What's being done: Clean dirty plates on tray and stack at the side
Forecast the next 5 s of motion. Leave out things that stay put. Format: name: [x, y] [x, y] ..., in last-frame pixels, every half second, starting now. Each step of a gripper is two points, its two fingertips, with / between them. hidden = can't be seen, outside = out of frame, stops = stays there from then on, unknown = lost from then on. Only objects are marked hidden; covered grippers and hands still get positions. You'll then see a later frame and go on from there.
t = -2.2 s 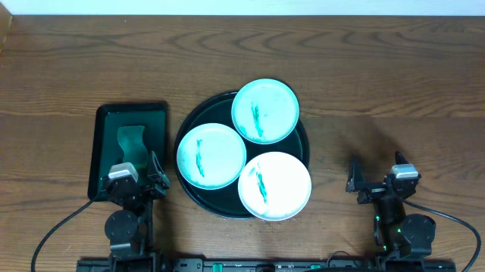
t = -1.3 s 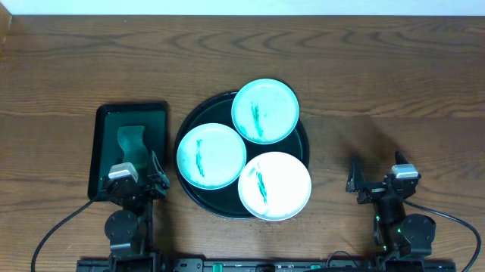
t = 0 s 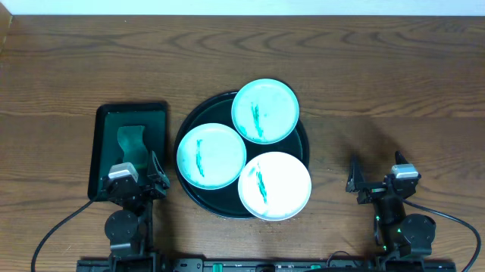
robot's left gripper: [123, 158]/[153, 152] [123, 158]/[153, 152] [123, 158]/[153, 152] [123, 158]/[153, 152] [121, 157]/[151, 151] [109, 131]/[142, 124] [113, 125]/[146, 119] [106, 132]/[139, 123] [95, 144]/[128, 133] [98, 146]/[130, 135] [99, 146]/[130, 135]
robot's right gripper: [353, 156]/[394, 152] [353, 156]/[394, 152] [353, 156]/[394, 152] [353, 156]/[394, 152] [347, 155]/[388, 148] [351, 129]/[392, 125] [328, 115]/[354, 110] [265, 124]/[280, 123] [240, 141]/[247, 141] [237, 149]/[244, 148] [240, 148]/[246, 148]

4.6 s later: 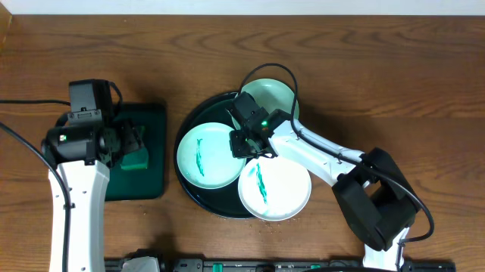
green sponge: [133, 147] [133, 147] [133, 147] [133, 147] [133, 147] [133, 147] [133, 145] [136, 141] [178, 142] [192, 156] [211, 155]
robot's left gripper: [98, 146]/[130, 135] [99, 146]/[130, 135] [100, 146]/[132, 135] [109, 150]/[139, 141] [123, 142]/[144, 138] [133, 147]/[139, 146] [134, 147]/[136, 146] [136, 138]/[138, 138] [177, 139]/[179, 139] [192, 154]/[194, 154] [213, 154]/[215, 154]

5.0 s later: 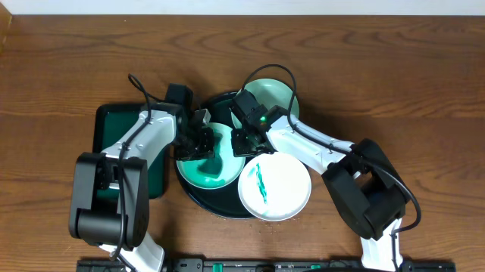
mint green plate: [211, 156] [209, 155] [208, 155] [207, 154] [208, 151] [214, 132] [225, 110] [239, 92] [371, 96] [352, 134] [349, 138]
green sponge: [211, 155] [190, 152] [211, 146] [158, 131] [131, 126] [127, 128] stops
robot's left gripper: [213, 154]/[215, 154] [184, 154]/[186, 154] [210, 143]/[212, 142] [158, 118]/[159, 117] [122, 126]/[123, 125] stops
robot's right gripper: [242, 149]/[242, 149] [241, 149]/[241, 149] [241, 150]/[241, 150] [238, 146]/[238, 146] [236, 139]/[236, 139] [242, 119]/[242, 119] [238, 112]/[238, 112] [291, 77]/[291, 77] [411, 109]/[411, 109] [384, 143]/[385, 143] [367, 140]/[381, 148]

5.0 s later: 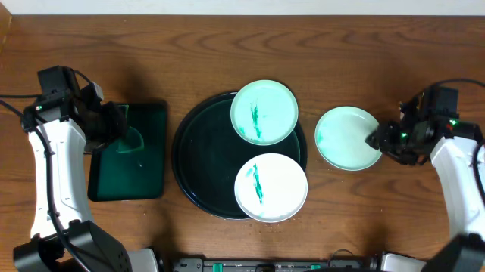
white plate: [271, 188] [270, 188] [270, 188] [239, 167] [224, 170] stops
green sponge: [127, 129] [127, 129] [127, 129] [127, 129] [147, 127] [190, 146] [208, 160] [207, 161] [210, 162] [220, 162] [175, 136]
robot's left gripper: [123, 128]/[124, 127] [123, 127]/[124, 127] [123, 128]/[124, 127] [123, 128]/[124, 127] [143, 124]/[145, 124] [200, 153]/[202, 153] [209, 165]/[211, 164] [220, 161]/[221, 161] [210, 162]/[211, 162] [223, 163]/[225, 163] [169, 116]/[171, 116]
robot's right gripper: [367, 140]/[381, 148] [308, 174]/[326, 176] [301, 180]/[302, 180] [273, 158]/[273, 158] [254, 164]/[254, 164] stops

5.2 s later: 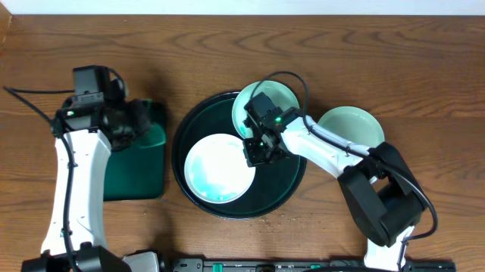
white plate: [220, 168] [225, 147] [223, 120] [239, 120] [279, 119] [347, 133] [351, 136] stops
mint green plate: [266, 113] [266, 113] [266, 113] [266, 113] [266, 113] [266, 113] [266, 113] [266, 113] [266, 113] [258, 123] [232, 145]
green sponge: [149, 125] [133, 130] [132, 130] [132, 131] [132, 133] [133, 134] [133, 134] [133, 134] [133, 134] [133, 134] [162, 132]
robot's left gripper: [143, 123]/[144, 122] [128, 128]/[129, 127] [127, 128]/[128, 127] [127, 129]/[128, 128] [127, 130]/[129, 129] [128, 132]/[129, 131] [128, 132]/[129, 131] [128, 132]/[129, 131] [128, 132]/[129, 131] [128, 132]/[129, 131] [159, 129]/[160, 129]
robot's right gripper: [250, 161]/[250, 161] [257, 132]/[257, 132] [248, 117]/[248, 117] [253, 124]/[253, 124] [300, 114]/[300, 114] [389, 138]/[389, 138] [377, 143]/[392, 149] [326, 93]/[346, 96] [290, 107]/[297, 107] [284, 118]/[284, 118] [258, 143]/[258, 143]

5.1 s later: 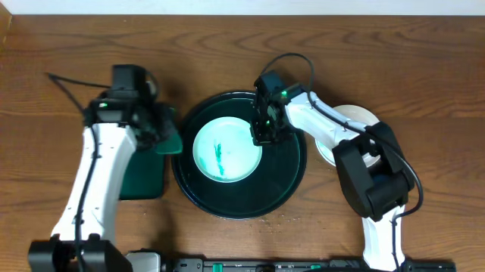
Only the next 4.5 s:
mint green plate: [227, 150] [227, 150] [226, 149] [225, 147] [225, 147] [225, 147] [226, 147] [232, 142] [243, 122] [247, 115]
green sponge: [167, 132] [212, 144] [221, 147] [215, 139] [218, 136] [203, 135] [186, 128] [135, 121] [133, 124] [132, 125]
robot's left gripper: [169, 129]/[171, 128] [213, 146]/[215, 146] [242, 151]/[244, 151] [199, 143]/[201, 143] [230, 139]/[232, 139] [200, 150]/[201, 150] [182, 116]/[184, 116] [127, 122]/[129, 121] stops
robot's right gripper: [258, 143]/[258, 143] [258, 143]/[258, 143] [258, 143]/[258, 143] [257, 143]/[257, 143] [257, 143]/[257, 143] [257, 143]/[257, 143] [255, 144]/[255, 144] [267, 124]/[267, 124] [278, 108]/[278, 108] [276, 105]/[276, 105]

